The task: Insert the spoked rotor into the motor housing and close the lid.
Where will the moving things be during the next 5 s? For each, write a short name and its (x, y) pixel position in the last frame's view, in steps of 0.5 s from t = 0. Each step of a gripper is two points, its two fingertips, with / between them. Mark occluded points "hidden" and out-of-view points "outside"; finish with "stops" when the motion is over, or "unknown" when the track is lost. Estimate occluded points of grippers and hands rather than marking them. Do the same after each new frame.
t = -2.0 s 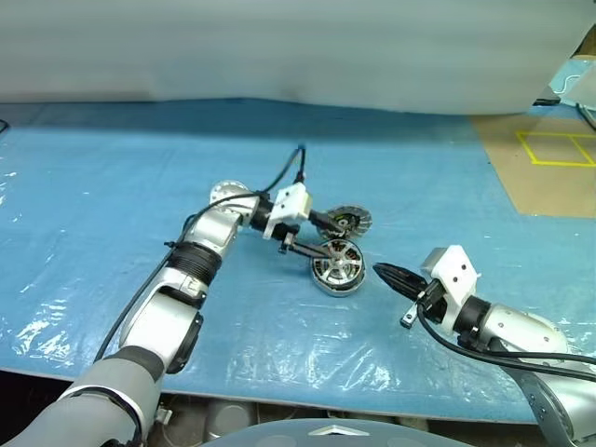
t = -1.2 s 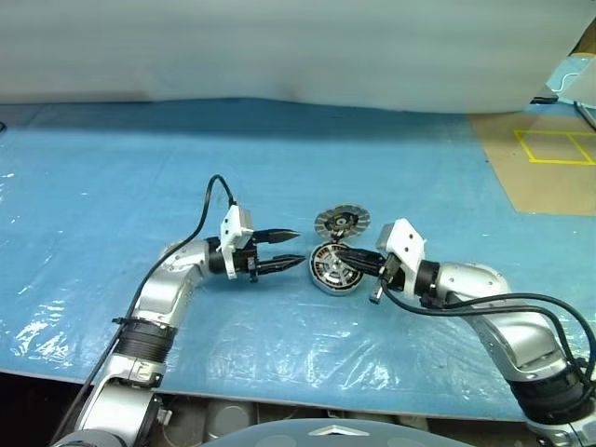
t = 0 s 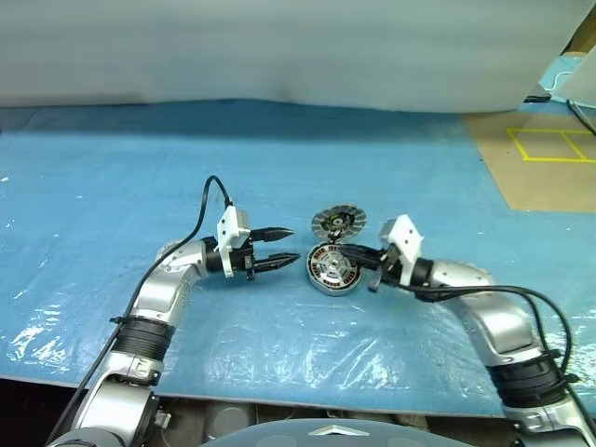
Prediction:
round metal lid: (339, 222) (335, 221) (341, 221) (337, 220) (336, 220) (340, 229) (338, 263) stops
left gripper: (295, 232)/(301, 255) (292, 244)/(296, 269) (285, 238)/(290, 264) stops
right gripper: (338, 250)/(341, 246) (378, 193)/(381, 190) (330, 190)/(332, 186) (327, 208)/(330, 203) (332, 189)/(335, 185) (322, 210)/(325, 207) (326, 254)/(329, 250) (324, 247)/(327, 244) (327, 240)/(344, 215) (328, 264)/(348, 230) (329, 278)/(344, 241)

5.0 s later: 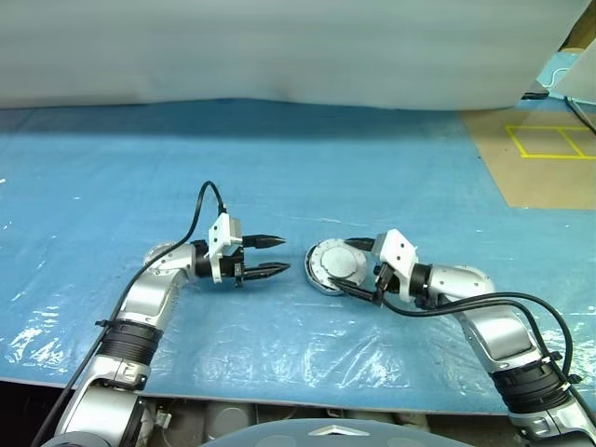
round metal motor housing: (332, 268) (332, 267) (326, 258) (322, 254) (309, 245) (302, 241) (292, 236) (290, 236) (295, 244) (301, 254) (297, 250)
round metal lid: (338, 264) (336, 263) (332, 253) (327, 249) (313, 241) (306, 237) (297, 232) (298, 230) (308, 238) (319, 248) (300, 241)
left gripper: (286, 241)/(291, 265) (286, 241)/(291, 265) (287, 240)/(291, 265) (285, 240)/(289, 265) (277, 238)/(282, 262) (256, 241)/(262, 264) (256, 242)/(263, 264) (262, 239)/(267, 262) stops
right gripper: (329, 278)/(344, 241) (326, 274)/(338, 243) (320, 260)/(333, 233) (314, 255)/(328, 229) (300, 247)/(315, 222) (293, 241)/(308, 218) (284, 233)/(300, 213) (287, 234)/(303, 211) (299, 245)/(308, 218) (310, 259)/(314, 228) (289, 245)/(302, 223)

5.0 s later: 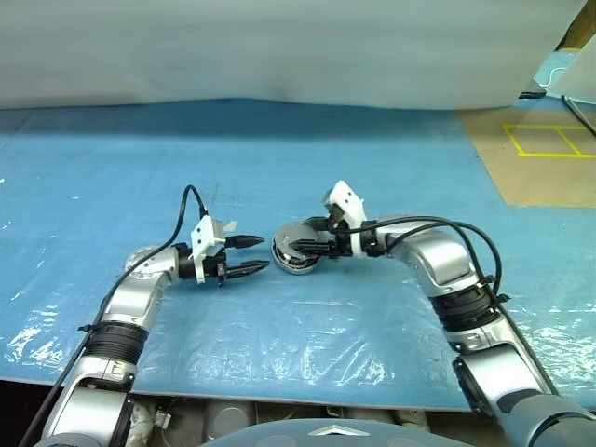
round metal motor housing: (297, 250) (296, 249) (291, 245) (284, 241) (277, 237) (280, 238) (284, 239) (289, 239) (277, 231) stops
round metal lid: (300, 241) (299, 244) (294, 241) (287, 237) (280, 233) (286, 232) (292, 232) (299, 231) (282, 226) (286, 225) (286, 217)
left gripper: (265, 240)/(270, 263) (267, 242)/(272, 264) (260, 242)/(265, 264) (250, 243)/(255, 264) (240, 243)/(245, 264) (233, 249)/(237, 269) (237, 250)/(241, 271) (241, 250)/(246, 272) (244, 250)/(248, 272) stops
right gripper: (289, 245)/(302, 223) (287, 249)/(301, 224) (281, 245)/(296, 222) (274, 240)/(290, 218) (267, 235)/(285, 215) (273, 235)/(289, 215) (280, 235)/(295, 214) (288, 236)/(301, 213) (269, 227)/(288, 213) (274, 227)/(292, 211) (272, 216)/(292, 205)

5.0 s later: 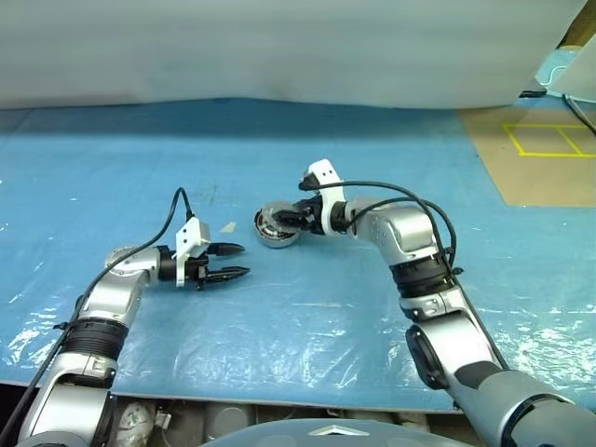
round metal motor housing: (277, 226) (280, 218) (289, 232) (299, 253) (296, 253) (297, 248) (298, 246) (296, 245) stops
round metal lid: (286, 217) (285, 213) (300, 228) (307, 248) (297, 248) (298, 243) (300, 241) (297, 240) stops
left gripper: (246, 249)/(250, 269) (245, 245)/(250, 266) (245, 222)/(253, 240) (254, 217)/(263, 235) (265, 227)/(271, 247) (267, 230)/(273, 250) (266, 233)/(272, 252) (266, 234)/(271, 254) (259, 232)/(266, 251) (250, 228)/(257, 247) (262, 220)/(269, 239)
right gripper: (272, 216)/(292, 205) (273, 213)/(293, 203) (290, 237)/(303, 214) (297, 259)/(304, 229) (287, 257)/(294, 228) (286, 252)/(296, 224) (289, 249)/(298, 222) (286, 249)/(296, 222) stops

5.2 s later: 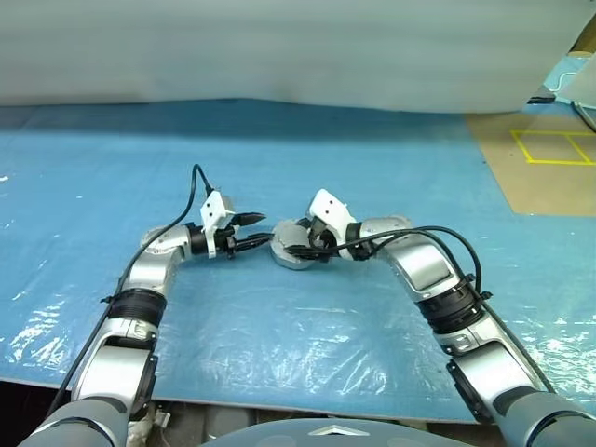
left gripper: (266, 217)/(274, 236) (271, 222)/(278, 239) (277, 228)/(282, 242) (279, 233)/(280, 237) (282, 231)/(283, 235) (285, 230)/(286, 234) (283, 230)/(284, 233) stops
right gripper: (283, 249)/(295, 223) (287, 251)/(298, 225) (285, 250)/(297, 224) (284, 250)/(296, 223) (284, 250)/(299, 223) (293, 231)/(313, 206) (310, 232)/(321, 226) (319, 244)/(321, 250) (323, 242)/(325, 249) (324, 242)/(325, 249) (318, 244)/(318, 252)

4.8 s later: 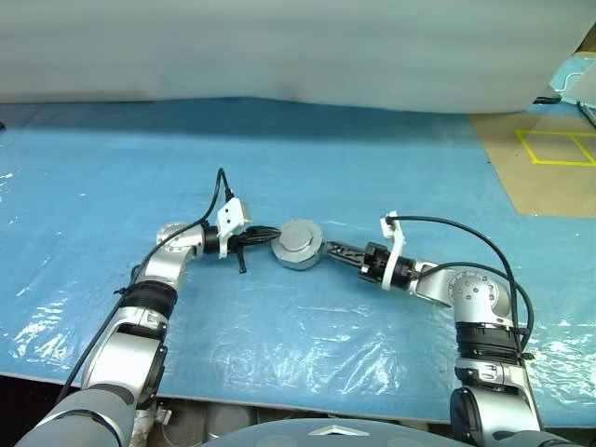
round metal motor housing: (298, 246) (295, 246) (292, 246) (290, 246) (290, 242) (291, 237) (284, 205) (268, 173) (260, 179) (263, 182) (262, 185)
round metal lid: (297, 240) (294, 240) (292, 240) (290, 240) (290, 237) (291, 233) (284, 200) (267, 169) (259, 173) (262, 179) (261, 183)
left gripper: (280, 230)/(281, 234) (279, 229)/(279, 232) (277, 227)/(278, 231) (276, 225)/(277, 229) (270, 216)/(270, 220) (263, 205)/(262, 209) (235, 181)/(232, 191) (215, 163)/(224, 181) (259, 160)/(258, 181) (266, 159)/(263, 178) (264, 163)/(261, 180)
right gripper: (323, 244)/(322, 252) (315, 245)/(316, 253) (309, 246)/(311, 254) (304, 248)/(306, 256) (304, 244)/(307, 252) (305, 238)/(308, 248) (300, 207)/(304, 219) (285, 177)/(290, 189) (278, 182)/(283, 193) (279, 186)/(284, 197) (278, 187)/(283, 197)

